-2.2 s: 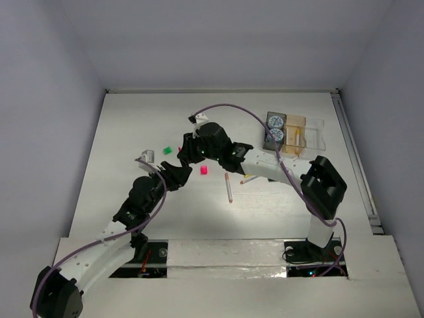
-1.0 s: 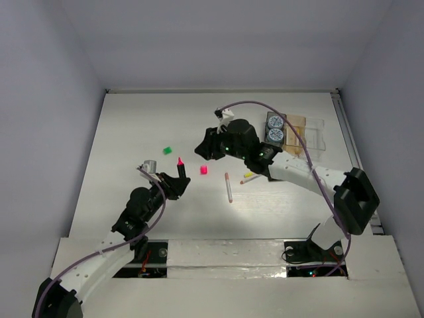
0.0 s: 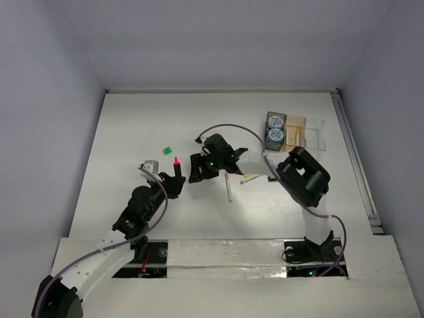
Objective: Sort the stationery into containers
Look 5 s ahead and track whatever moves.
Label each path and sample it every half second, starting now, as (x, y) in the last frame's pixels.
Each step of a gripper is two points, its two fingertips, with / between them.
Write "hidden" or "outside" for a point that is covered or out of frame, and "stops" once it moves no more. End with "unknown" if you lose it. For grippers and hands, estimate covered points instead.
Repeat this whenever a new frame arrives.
pink highlighter cap: (203, 170) hidden (203, 170) (203, 168) (202, 162) (203, 160) (203, 160) (203, 160) (203, 160) (203, 160) hidden
robot's right gripper: (189, 182)/(199, 179) (185, 177)/(196, 174) (192, 177)/(203, 174) (196, 175)/(209, 171) (194, 166)/(208, 161) (195, 161)/(208, 156) (197, 161)/(207, 157) (197, 161)/(205, 157) (198, 160)/(204, 157) (202, 163)/(208, 161) (193, 123)/(199, 122)

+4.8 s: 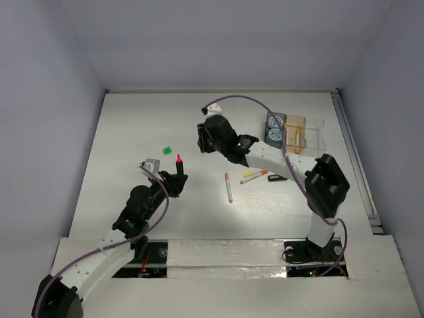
pink highlighter with black body: (180, 168) (183, 168) (182, 167) (180, 167) (179, 166) (178, 167) (179, 168) (183, 166) (187, 166) (190, 170) (172, 129)
pink highlighter cap: hidden (184, 136) (180, 149) (179, 154) (177, 154) (177, 156) (178, 157) (182, 155) (186, 154) (189, 158) (166, 118)
robot's left gripper: (184, 175)/(186, 175) (188, 174)/(190, 175) (187, 173)/(189, 174) (185, 173)/(187, 174) (183, 173)/(186, 174) (183, 173)/(185, 174) (182, 175)/(184, 176) (186, 171)/(188, 171) (191, 171)/(193, 171) (192, 174)/(195, 175) (179, 132)/(182, 133)
robot's right gripper: (200, 142)/(206, 140) (181, 131)/(186, 130) (173, 140)/(178, 139) (172, 144)/(177, 142) (171, 146)/(177, 144) (170, 150)/(176, 148) (172, 154)/(177, 152) (175, 152)/(181, 151) (182, 154)/(187, 153) (186, 162)/(192, 160) (209, 217)/(209, 217)

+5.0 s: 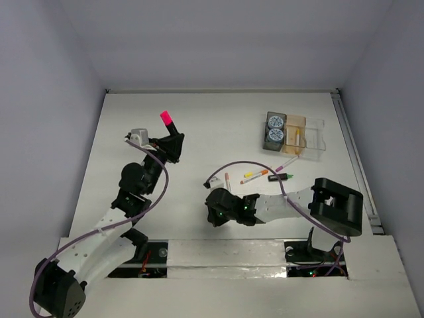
pink highlighter with black body: (172, 129) (176, 146) (188, 164) (196, 172) (197, 173) (198, 173) (201, 173) (201, 176) (199, 179) (197, 179) (195, 182)
pink highlighter cap: (166, 118) (172, 135) (186, 152) (194, 161) (196, 162) (197, 163) (200, 162) (202, 165) (199, 169) (200, 168) (197, 170)
robot's left gripper: (180, 134)/(182, 134) (183, 151)/(185, 151) (198, 175)/(200, 177) (204, 180)/(204, 182) (205, 181)/(205, 183) (204, 180)/(205, 182) (208, 181)/(209, 183) (205, 185)/(206, 187) (205, 188)/(205, 189) (201, 186)/(202, 187) (201, 186)/(201, 187)
robot's right gripper: (208, 216)/(208, 216) (210, 192)/(217, 189) (203, 155)/(214, 143) (191, 163)/(193, 151) (188, 161)/(189, 156) (188, 160)/(188, 158) (193, 162)/(193, 160) (194, 166)/(195, 163) (191, 169)/(192, 167) stops

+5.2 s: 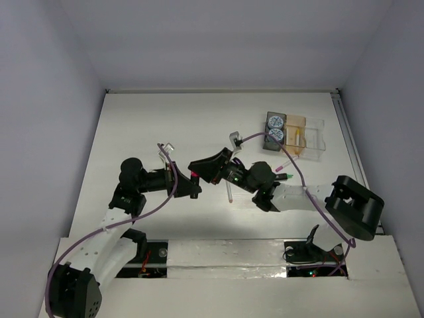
pink highlighter with black body: (194, 184) (193, 187) (192, 183) (196, 185) (200, 188) (211, 183) (256, 150) (303, 121) (314, 129) (313, 134) (315, 139)
pink highlighter cap: (195, 170) (193, 174) (197, 169) (200, 172) (203, 174) (214, 170) (250, 147) hidden hidden hidden (315, 133)
robot's left gripper: (200, 185)/(201, 186) (199, 184)/(199, 186) (201, 180)/(201, 182) (204, 175)/(206, 177) (203, 178)/(206, 182) (197, 169)/(206, 175) (192, 168)/(202, 176) (200, 177)/(209, 188) (202, 180)/(212, 192) stops
robot's right gripper: (188, 172)/(189, 170) (186, 178)/(187, 176) (189, 173)/(191, 171) (192, 171)/(193, 170) (195, 176)/(196, 176) (201, 178)/(202, 179) (258, 135)/(260, 136) (310, 104)/(313, 106) (319, 118)/(322, 119) (316, 126)/(319, 126) (313, 128)/(319, 128)

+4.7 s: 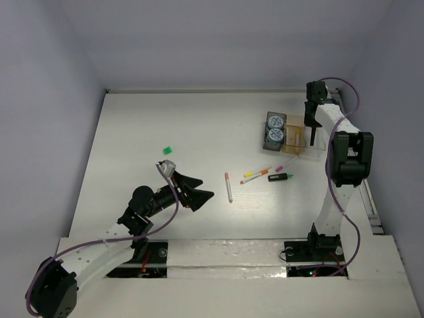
green highlighter with black body: (280, 177) (280, 177) (280, 177) (280, 177) (280, 177) (280, 177) (281, 176) (283, 176) (285, 173) (265, 169) (223, 163)
robot's left gripper: (202, 181)/(213, 192) (202, 180)/(213, 192) (202, 180)/(212, 190) (200, 179)/(201, 179) (209, 190)/(210, 191) (208, 187)/(210, 189) (208, 186)/(209, 188) (207, 187)/(209, 188) (207, 187)/(208, 188) (206, 184)/(206, 185) (204, 184)/(210, 187)
robot's right gripper: (315, 126)/(318, 127) (312, 127)/(320, 128) (288, 120)/(288, 120) (233, 152)/(233, 152) (275, 169)/(289, 175) (276, 173)/(290, 180) (276, 173)/(288, 179) (277, 175)/(289, 181) (282, 179)/(287, 181) (272, 171)/(277, 172) (217, 163)/(223, 162)

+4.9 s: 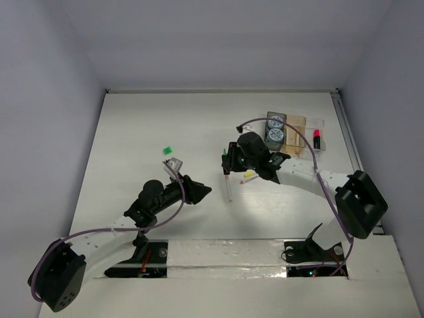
green highlighter with black body: (226, 163) (211, 165) (204, 169) (204, 171) (206, 170) (210, 171) (209, 173) (207, 175) (206, 175) (197, 171) (178, 159)
robot's left gripper: (204, 185)/(210, 188) (203, 181)/(210, 183) (202, 177)/(207, 178) (204, 178)/(207, 179) (207, 179)/(208, 179) (210, 179)/(212, 179) (210, 181)/(212, 181) (212, 181)/(214, 181) (211, 182)/(213, 182) (205, 178)/(206, 178) (178, 158)/(181, 158)
robot's right gripper: (224, 164)/(229, 164) (203, 167)/(208, 166) (202, 172)/(207, 172) (201, 174)/(205, 174) (199, 174)/(208, 174) (202, 168)/(209, 168) (202, 169)/(206, 169) (199, 172)/(202, 172) (199, 171)/(203, 171) (196, 167)/(207, 165) (202, 145)/(202, 145)

